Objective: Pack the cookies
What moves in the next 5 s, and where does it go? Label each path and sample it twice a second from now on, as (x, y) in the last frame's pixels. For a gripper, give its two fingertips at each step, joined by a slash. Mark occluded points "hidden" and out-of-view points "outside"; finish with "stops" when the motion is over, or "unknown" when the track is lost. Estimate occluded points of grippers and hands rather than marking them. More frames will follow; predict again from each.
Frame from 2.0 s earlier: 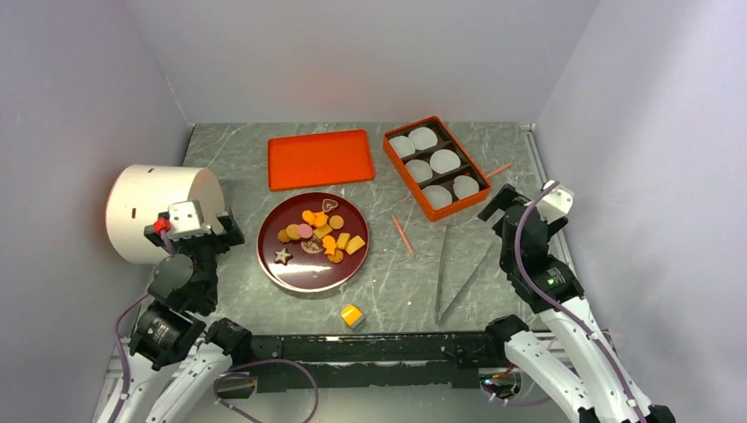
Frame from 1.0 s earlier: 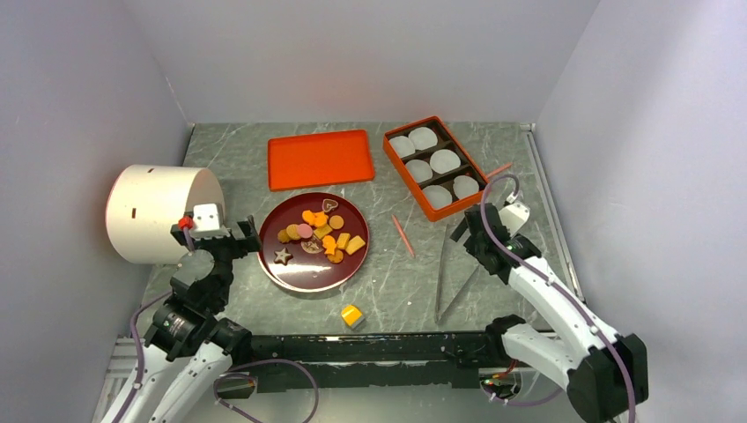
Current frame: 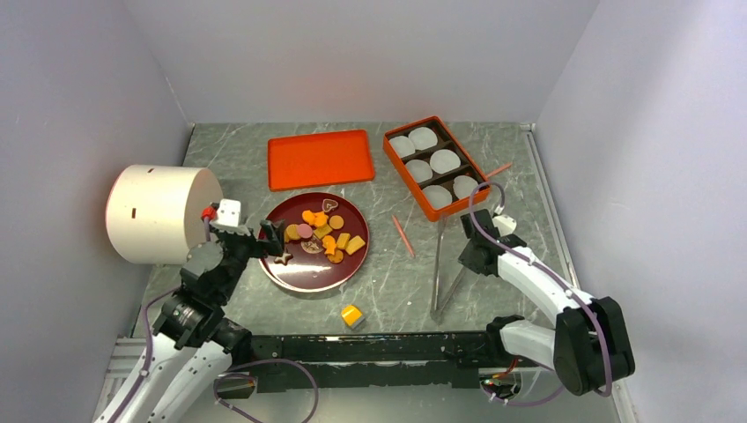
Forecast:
metal tongs: (452, 269) (438, 248) (395, 237) (369, 230) (360, 231) stops
robot's left gripper: (247, 215)/(284, 220) (283, 218)/(313, 220) (312, 220)/(335, 215) (333, 225)/(353, 219) (339, 220)/(354, 214) (343, 215)/(349, 211) (342, 211)/(346, 208) (341, 214)/(345, 211) (339, 214)/(343, 211) (342, 216)/(344, 211) (341, 221)/(344, 216)
robot's right gripper: (470, 262)/(470, 263) (457, 235)/(457, 235) (406, 223)/(406, 223) (382, 212)/(382, 212) (373, 214)/(373, 214) (369, 210)/(369, 210) (361, 209)/(372, 209) (351, 223)/(380, 216) (344, 251)/(374, 238) (340, 245)/(369, 232) (340, 240)/(367, 227)

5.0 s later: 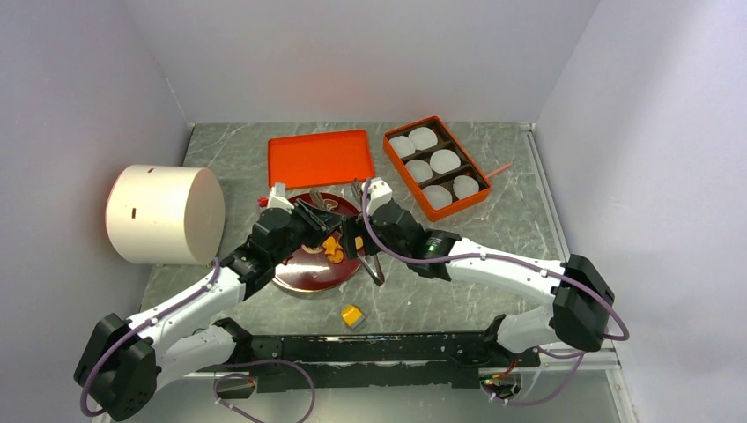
robot's left gripper: (341, 221)/(344, 216) (342, 220)/(345, 215) (342, 221)/(345, 216) (338, 229)/(347, 217) (335, 225)/(342, 212) (339, 220)/(342, 214) (339, 217)/(342, 210) (342, 215)/(344, 209) (341, 216)/(344, 207) (318, 224)/(331, 205) (316, 228)/(332, 210)
robot's right gripper: (339, 240)/(367, 227) (339, 242)/(363, 229) (341, 242)/(356, 233) (343, 240)/(354, 233) (339, 241)/(349, 233) (336, 242)/(346, 234) (333, 241)/(345, 232) (331, 242)/(344, 233) (332, 240)/(342, 233) (339, 244)/(348, 236) (340, 247)/(349, 237)

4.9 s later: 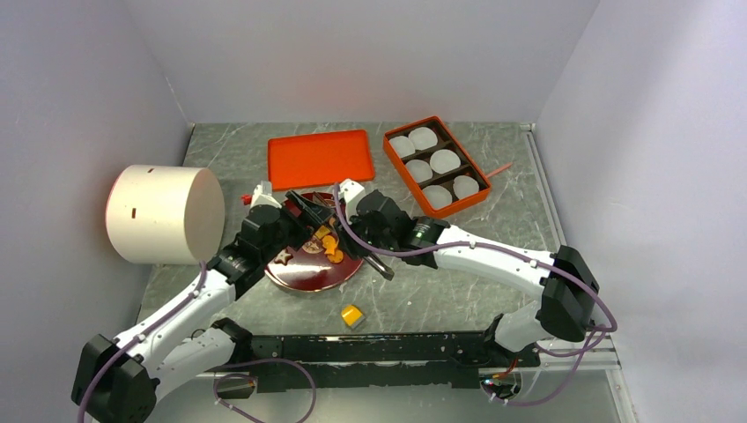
metal tongs: (353, 238) (354, 238) (354, 241) (353, 248) (350, 253) (349, 253) (349, 234) (396, 181) (435, 149) (435, 154) (434, 156)
robot's left gripper: (315, 227)/(332, 210) (308, 230)/(328, 212) (250, 211)/(283, 200) (219, 219)/(258, 213) stops
robot's right gripper: (339, 245)/(349, 237) (340, 248)/(350, 239) (347, 252)/(357, 242) (347, 262)/(358, 251) (346, 269)/(358, 257) (350, 264)/(357, 257) (346, 243)/(353, 236) (397, 190)/(405, 186) (434, 155)/(443, 153) (432, 159)/(441, 157) (431, 161)/(439, 159)

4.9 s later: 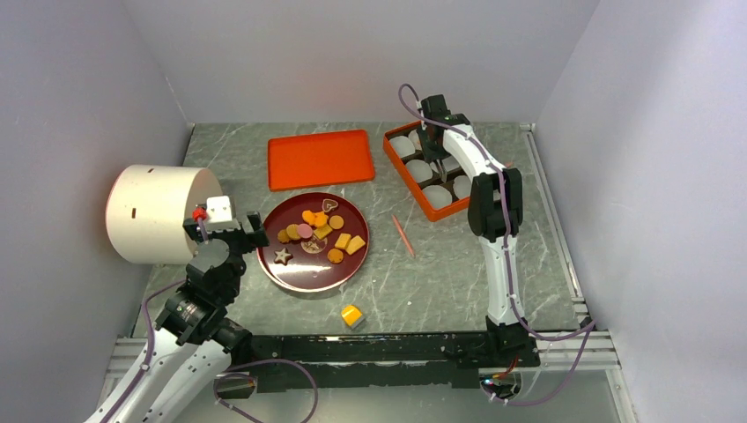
metal tongs: (434, 157) (433, 153) (432, 151) (403, 178) (367, 213) (345, 233) (341, 237) (341, 236) (341, 236) (346, 223) (377, 195)
robot's right gripper: (431, 161)/(439, 159) (429, 159)/(442, 156) (430, 150)/(442, 147) (393, 187)/(404, 182) (360, 222)/(370, 216) (338, 247)/(351, 240) (333, 245)/(346, 237) (334, 247)/(348, 238) (338, 246)/(348, 239) (343, 231)/(352, 223) (380, 191)/(390, 185)

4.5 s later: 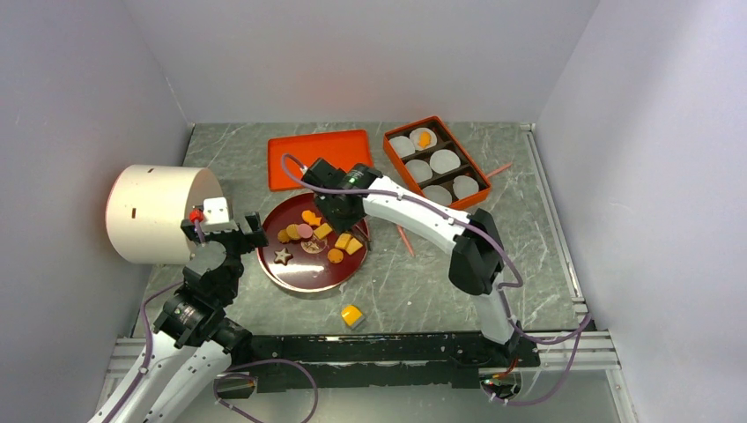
metal tongs: (347, 222) (379, 193) (412, 164) (419, 163) (418, 164) (418, 163) (417, 160) (418, 159) (391, 188) (372, 216) (362, 234)
robot's right gripper: (343, 229)/(353, 222) (383, 189)/(393, 183) (418, 163)/(428, 159) (415, 174)/(425, 170) (413, 172)/(423, 169) (413, 173)/(423, 168) (411, 171)/(425, 166) (414, 164)/(427, 159) (381, 193)/(392, 185) (369, 230)/(380, 221) (363, 249)/(373, 238)

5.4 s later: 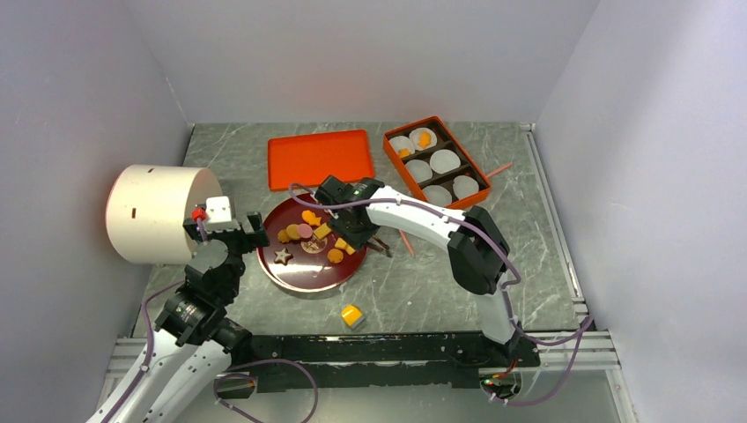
metal tongs: (360, 235) (358, 235) (356, 231) (374, 206) (413, 178) (444, 168) (449, 173) (450, 177) (442, 168) (400, 197) (378, 222)
robot's right gripper: (361, 246)/(371, 234) (357, 245)/(368, 233) (361, 242)/(369, 232) (368, 227)/(376, 217) (416, 182)/(427, 176) (446, 176)/(457, 172) (447, 185)/(459, 182) (446, 189)/(462, 184) (439, 173)/(455, 168) (396, 202)/(410, 195) (370, 238)/(382, 228)

